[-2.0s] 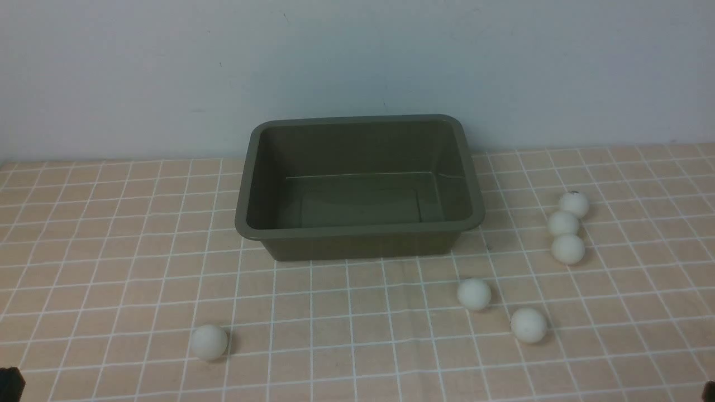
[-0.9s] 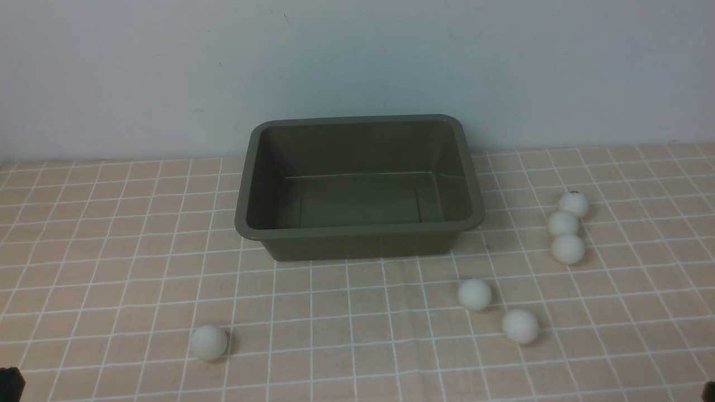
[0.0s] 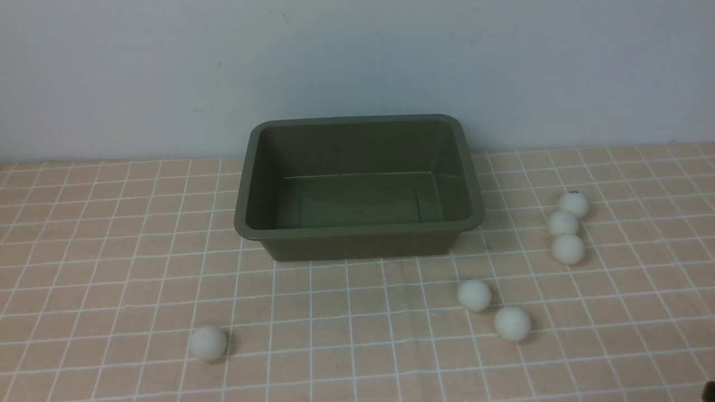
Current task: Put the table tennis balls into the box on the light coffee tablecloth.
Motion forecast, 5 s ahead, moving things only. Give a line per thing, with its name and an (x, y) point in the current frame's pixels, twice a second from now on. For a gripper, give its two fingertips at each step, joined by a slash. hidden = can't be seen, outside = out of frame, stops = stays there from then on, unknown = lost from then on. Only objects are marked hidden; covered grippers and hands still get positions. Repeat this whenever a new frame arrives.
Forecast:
white table tennis ball: (209, 342) (209, 342) (209, 342) (209, 342) (209, 337) (210, 313) (211, 289) (261, 208) (324, 186) (333, 208) (350, 219)
robot's left gripper: outside (73, 340)/(73, 340) (134, 361)/(136, 362) (164, 292)/(194, 302) (180, 308)/(214, 319) (189, 331)/(222, 341) (203, 339)/(227, 347) (256, 160)/(281, 168) (329, 190)/(350, 201) (322, 195)/(347, 208) (327, 145)/(342, 154)
robot's right gripper: outside outside (710, 376)/(710, 376) outside outside outside outside outside outside (704, 357)/(704, 357) outside

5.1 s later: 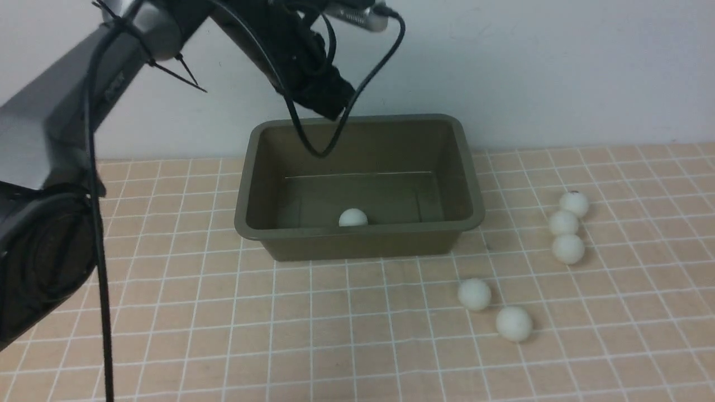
white table tennis ball: (574, 204) (574, 204) (574, 204) (574, 204) (574, 204) (574, 204) (577, 202) (472, 145) (424, 169) (390, 212) (377, 218)
robot's left gripper: (330, 113)/(337, 116) outside (180, 97)/(180, 97) (115, 294)/(115, 294) (95, 377)/(95, 377) (103, 390)/(103, 390) (109, 386)/(109, 386) (109, 366)/(109, 366) (109, 359)/(109, 359) stops
robot's right gripper: outside (655, 180)/(656, 180) (630, 189)/(631, 189) (588, 143)/(602, 142) (562, 167)/(600, 166) (562, 189)/(599, 187) (560, 201)/(587, 199) (462, 122)/(486, 125) (389, 192)/(411, 186) (392, 170)/(424, 162) (577, 123)/(623, 117)

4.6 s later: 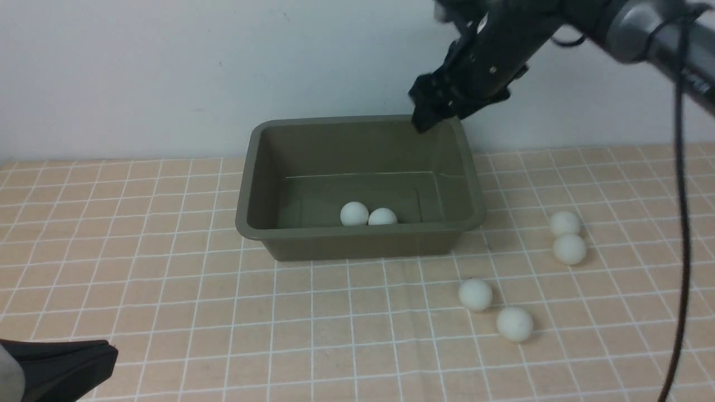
white table tennis ball: (564, 224) (564, 224) (564, 224) (561, 208) (509, 144) (419, 186) (397, 207) (387, 196) (376, 186) (363, 188) (359, 193)
white table tennis ball: (569, 249) (569, 249) (569, 249) (569, 249) (569, 249) (569, 249) (569, 249) (569, 249) (569, 249) (553, 221) (486, 126)
robot's right gripper: (423, 123)/(458, 113) (590, 171)/(636, 166) (556, 218)/(595, 217) (551, 228)/(581, 227) (496, 126)/(522, 129) (389, 190)/(413, 184) (408, 145)/(439, 136) (603, 129)/(647, 124) (557, 221)/(594, 217) (553, 251)/(582, 248) (457, 114)/(481, 117)

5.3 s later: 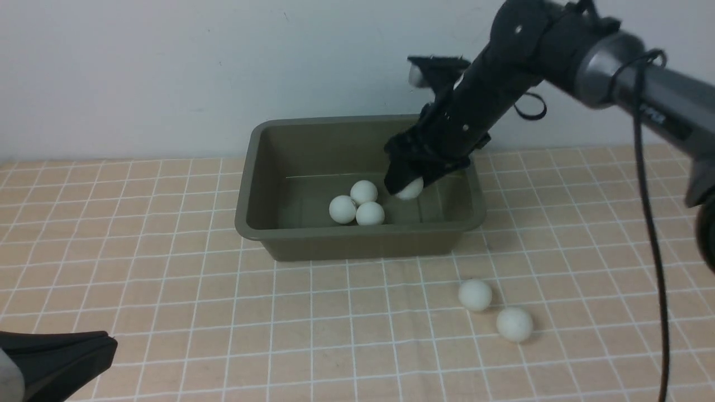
white table tennis ball: (408, 185) (397, 233) (386, 233) (390, 231) (388, 231) (387, 231) (387, 231) (385, 231) (382, 232) (373, 234) (372, 233)
white table tennis ball: (475, 295) (475, 295) (475, 295) (475, 295) (475, 295) (474, 296) (435, 256) (394, 210) (415, 225) hidden hidden
robot's left gripper: (109, 350)/(109, 350) (109, 350)/(109, 350) (109, 349)/(109, 349) (110, 350)/(110, 350) (110, 352)/(110, 352) (110, 352)/(110, 352) (110, 352)/(110, 352) (110, 352)/(110, 352) (110, 350)/(110, 350) (109, 349)/(109, 349) (107, 329)/(107, 329)
robot's right gripper: (391, 185)/(414, 181) (385, 190)/(415, 186) (523, 66)/(567, 54) (501, 245)/(540, 223) (464, 287)/(497, 266) (455, 295)/(487, 275) (449, 296)/(473, 283) (375, 157)/(401, 146) (394, 201)/(418, 188) (405, 166)/(436, 147) (539, 142)/(582, 118)

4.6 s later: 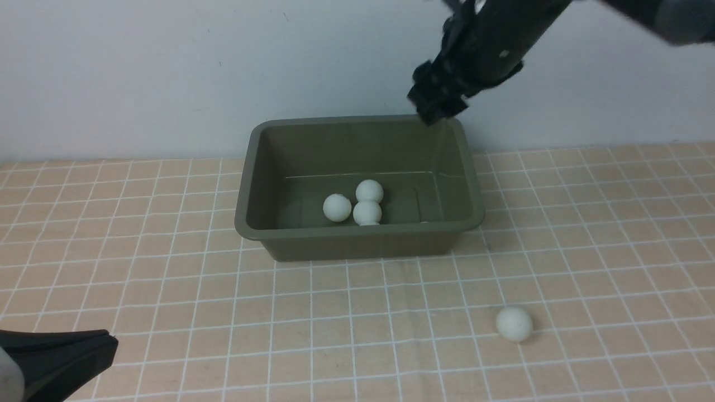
white table tennis ball: (514, 324) (514, 324) (515, 325) (486, 294) (450, 255) (414, 217) (397, 196) (386, 180) stops
robot's left gripper: (109, 349)/(109, 349) (107, 329)/(107, 329) (109, 333)/(109, 333) (109, 333)/(109, 333) (110, 334)/(110, 334) (110, 334)/(110, 334) (74, 278)/(74, 278) (0, 306)/(0, 306) (34, 347)/(34, 347) (74, 375)/(74, 375) (74, 375)/(74, 375)
robot's right gripper: (429, 112)/(464, 90) (540, 223)/(580, 201) (502, 312)/(535, 293) (500, 333)/(526, 320) (414, 177)/(440, 168) (395, 206)/(421, 197) (428, 127)/(446, 118) outside (705, 86)/(705, 86) (679, 197)/(680, 196) (685, 192)/(685, 192)

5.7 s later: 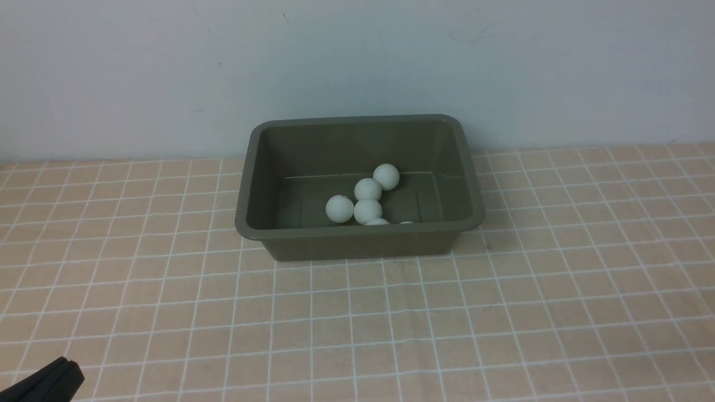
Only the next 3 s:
robot's left gripper: (74, 376)/(74, 376) (74, 376)/(74, 376) (74, 376)/(74, 376) (59, 372)/(59, 372) (43, 391)/(43, 391) stops

